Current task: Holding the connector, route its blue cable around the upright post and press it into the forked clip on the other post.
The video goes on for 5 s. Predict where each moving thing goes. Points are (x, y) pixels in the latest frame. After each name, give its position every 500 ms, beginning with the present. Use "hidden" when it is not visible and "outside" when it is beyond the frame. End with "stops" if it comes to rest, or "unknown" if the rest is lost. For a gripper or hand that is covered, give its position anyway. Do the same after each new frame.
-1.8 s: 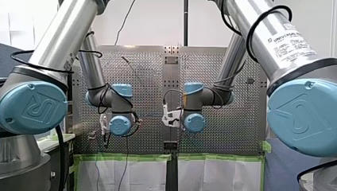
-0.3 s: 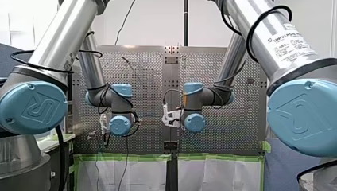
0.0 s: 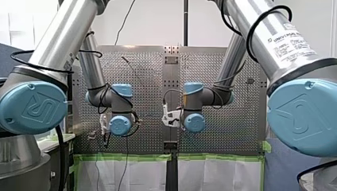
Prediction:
thin blue cable with connector: (133, 134) (132, 136) (132, 135) (132, 132) (131, 129) (128, 126) (126, 124) (123, 122) (118, 117) (114, 110) (111, 105)
robot's left gripper: (132, 117) (132, 117) (132, 117) (132, 117) (132, 117) (132, 117) (128, 114) (123, 106) (117, 98) (108, 83) (103, 67)
robot's right gripper: (181, 112) (183, 121) (182, 120) (181, 105) (182, 89) (182, 85) (180, 85) (178, 83) (175, 72) (170, 62) (168, 53)

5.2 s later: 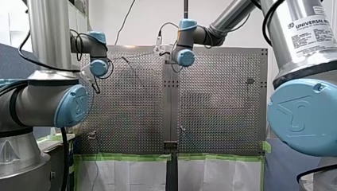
thin blue cable with connector: (111, 103) (111, 99) (110, 98) (110, 100) (109, 101) (110, 105) (112, 108) (113, 112) stops
robot's left gripper: (104, 63) (106, 54) (108, 50) (107, 46) (106, 47) (109, 54) (112, 63) (115, 70) (118, 71) (118, 72) (119, 76)
robot's right gripper: (168, 50) (170, 39) (165, 40) (162, 45) (162, 50) (162, 57) (162, 67) (161, 82) (160, 85) (162, 88) (165, 96)

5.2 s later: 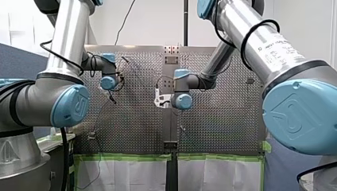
thin blue cable with connector: (114, 114) (117, 114) (120, 113) (125, 112) (129, 111) (133, 111) (133, 112) (134, 112) (134, 114) (133, 116) (132, 116)
robot's right gripper: (168, 100) (179, 106) (190, 111) (200, 122) (211, 139) (218, 148) (216, 156) (214, 153) (218, 158) (221, 164) (220, 159)

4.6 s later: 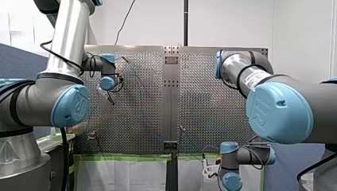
robot's left gripper: (119, 78) (123, 80) (124, 83) (122, 79) (122, 77) (117, 69) (115, 53) (117, 49) (118, 50) (117, 53) (116, 55)

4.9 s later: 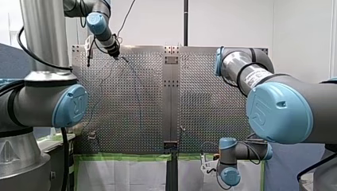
robot's left gripper: (116, 55) (114, 57) (112, 60) (109, 59) (108, 51) (109, 38) (111, 39) (113, 43) (114, 48) (112, 58) (113, 63)

